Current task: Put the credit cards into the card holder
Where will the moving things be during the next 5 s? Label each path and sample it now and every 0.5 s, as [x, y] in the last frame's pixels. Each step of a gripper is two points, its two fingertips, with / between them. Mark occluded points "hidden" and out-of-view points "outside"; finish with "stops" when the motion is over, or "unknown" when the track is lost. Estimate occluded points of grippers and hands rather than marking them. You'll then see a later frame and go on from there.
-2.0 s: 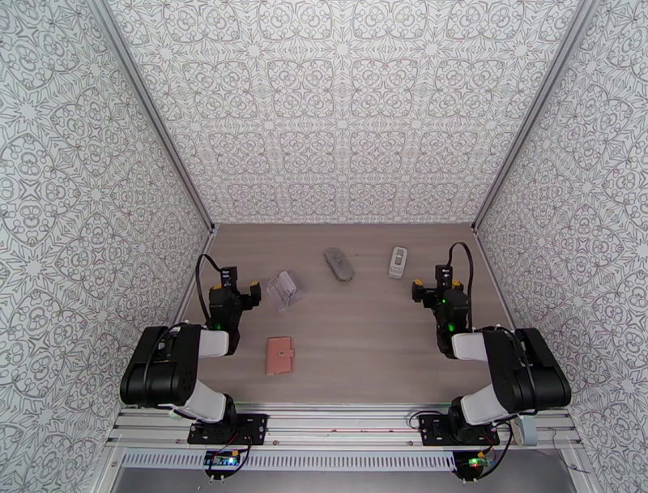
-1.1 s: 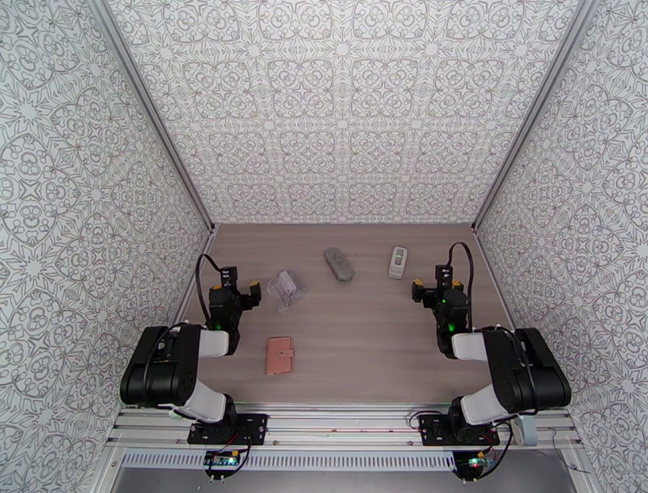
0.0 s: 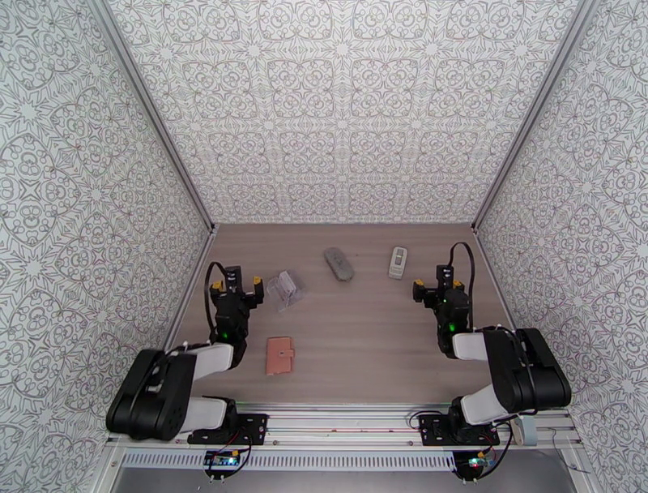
clear plastic card box: [285, 290] [285, 290] [285, 290] [285, 290] [285, 290] [285, 290] [285, 290] [285, 290] [304, 289] [350, 287] [387, 306]
left gripper: [218, 283]/[257, 278] [204, 289]/[249, 273] [220, 290]/[253, 279] [256, 306]/[263, 307] stops
right gripper: [418, 281]/[458, 281] [432, 263]/[481, 277] [412, 268]/[436, 269] [377, 274]/[385, 266] [327, 283]/[330, 276] [301, 284]/[302, 277] [295, 279]/[295, 273] [297, 279]/[296, 274] [318, 280]/[317, 275] [366, 283]/[364, 278] [403, 301]/[401, 296]

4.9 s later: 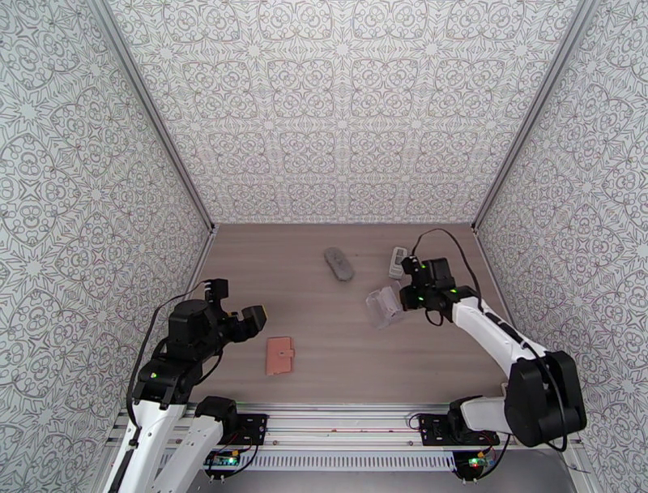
clear plastic card box: [386, 305] [396, 307] [398, 307] [397, 307] [397, 305] [403, 302] [407, 301] [407, 301] hidden [407, 301] [407, 301]
left gripper: [258, 307]/[264, 310] [259, 307]/[265, 310] [260, 307]/[266, 310] [260, 307]/[266, 310] [260, 307]/[266, 310] [261, 307]/[267, 310] [262, 307]/[268, 310] [269, 310]/[275, 314] [278, 324]/[282, 330] [278, 341]/[281, 347] [276, 345]/[279, 350]
right gripper: [402, 301]/[400, 296] [412, 302]/[410, 297] [414, 302]/[412, 297] [413, 301]/[411, 296] [414, 299]/[412, 294] [419, 296]/[416, 291] [420, 296]/[418, 290] [421, 289]/[421, 281] [398, 293]/[400, 286] [351, 325]/[352, 317] [321, 341]/[321, 333]

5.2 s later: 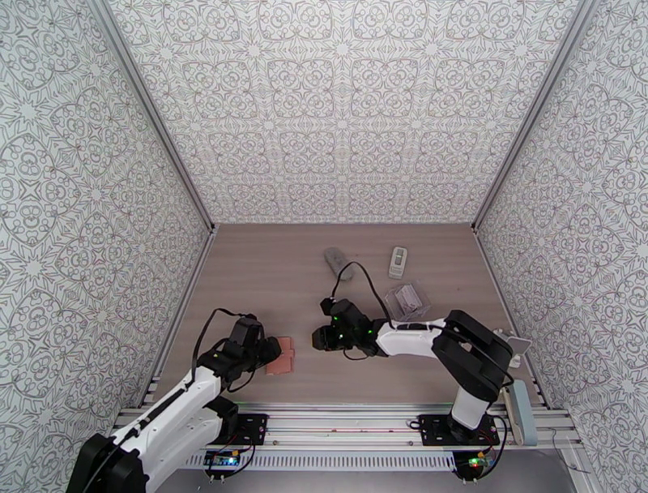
pink leather card holder: [279, 355] [280, 356] [301, 356] [323, 361] [334, 363] [335, 363] stops
left gripper: [276, 345]/[279, 350] [275, 345]/[278, 350] [290, 347]/[293, 353] [312, 350]/[314, 356] [324, 353]/[326, 359] [323, 356]/[325, 362] stops
right gripper: [313, 343]/[313, 335] [307, 343]/[307, 336] [309, 346]/[309, 339] [326, 349]/[326, 342] [340, 352]/[340, 346] [344, 354]/[344, 347] [348, 356]/[348, 349] [337, 360]/[337, 353] [332, 362]/[331, 356] stops

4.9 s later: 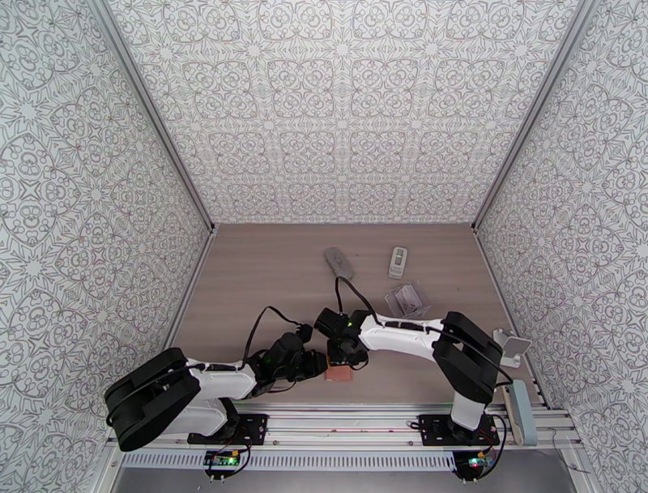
left gripper: [327, 358]/[328, 364] [328, 358]/[329, 363] [328, 358]/[329, 363] [328, 358]/[329, 363] [328, 358]/[329, 363] [328, 358]/[329, 363] [328, 358]/[329, 363] [329, 358]/[330, 363] [325, 354]/[326, 360] [310, 348]/[312, 354] [305, 350]/[307, 356]
right gripper: [335, 363]/[333, 358] [337, 363]/[334, 359] [338, 362]/[335, 359] [339, 361]/[336, 358] [345, 361]/[342, 358] [350, 361]/[347, 359] [351, 362]/[348, 360] [350, 362]/[347, 360] [348, 361]/[345, 358] [341, 358]/[340, 354] [333, 354]/[332, 350]

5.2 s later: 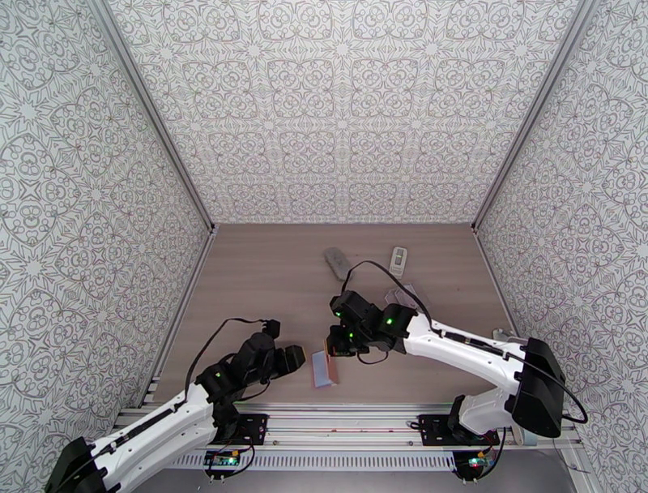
pink leather card holder: [325, 366] [327, 366] [330, 365] [333, 364] stops
left gripper: [303, 351]/[305, 357] [306, 352]/[308, 358] [318, 354]/[319, 359] [325, 355]/[326, 360] [330, 355]/[331, 360] [334, 353]/[335, 359] [343, 353]/[344, 359] [344, 354]/[345, 360] [344, 354]/[345, 360] [338, 353]/[339, 359] [328, 358]/[329, 363]
right gripper: [330, 352]/[329, 348] [335, 356]/[334, 352] [352, 355]/[351, 352] [359, 356]/[358, 353] [364, 357]/[362, 355] [366, 359]/[363, 357] [365, 360]/[362, 358] [358, 359]/[356, 355] [351, 358]/[350, 353] stops

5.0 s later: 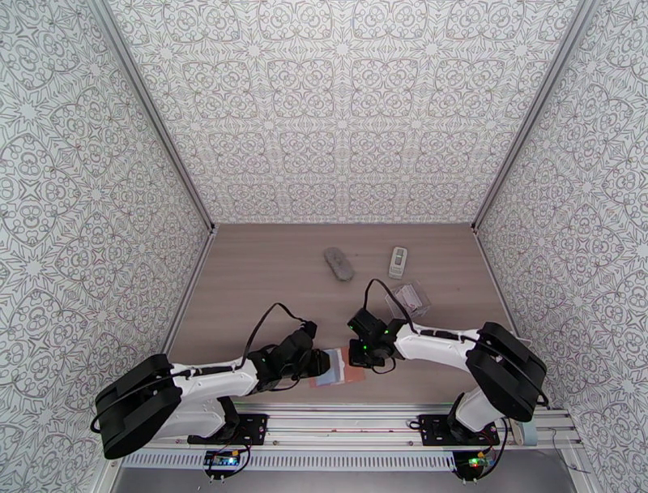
right gripper: [351, 363]/[350, 358] [354, 366]/[353, 361] [357, 347]/[356, 341] [360, 328]/[359, 322] [384, 309]/[383, 303] [403, 295]/[401, 290] [403, 297]/[400, 292] stops

